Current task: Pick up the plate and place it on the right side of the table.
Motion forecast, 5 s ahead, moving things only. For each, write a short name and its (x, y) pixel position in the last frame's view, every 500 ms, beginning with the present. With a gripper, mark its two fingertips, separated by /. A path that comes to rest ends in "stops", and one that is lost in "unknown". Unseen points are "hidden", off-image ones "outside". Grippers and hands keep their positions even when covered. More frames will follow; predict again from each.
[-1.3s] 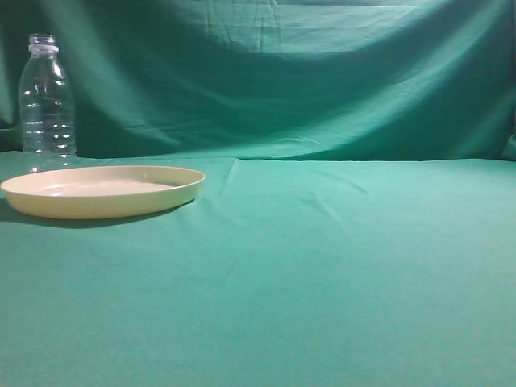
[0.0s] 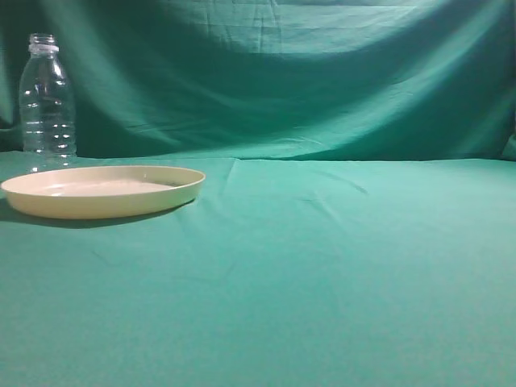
cream round plate: (103, 191) (103, 191) (103, 191) (103, 191) (103, 191) (103, 191) (117, 178) (206, 98) (381, 69) (490, 152) (499, 192)
black robot gripper: outside outside outside (307, 55)/(323, 59) (184, 127)/(229, 128) (163, 180)/(224, 182) (191, 160)/(220, 159) outside outside outside outside

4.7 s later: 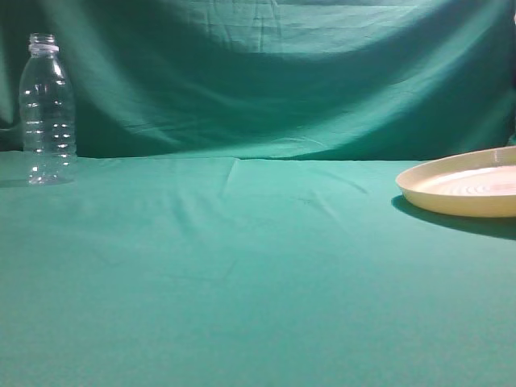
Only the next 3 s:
cream round plate: (500, 181) (499, 194) (500, 198) stops

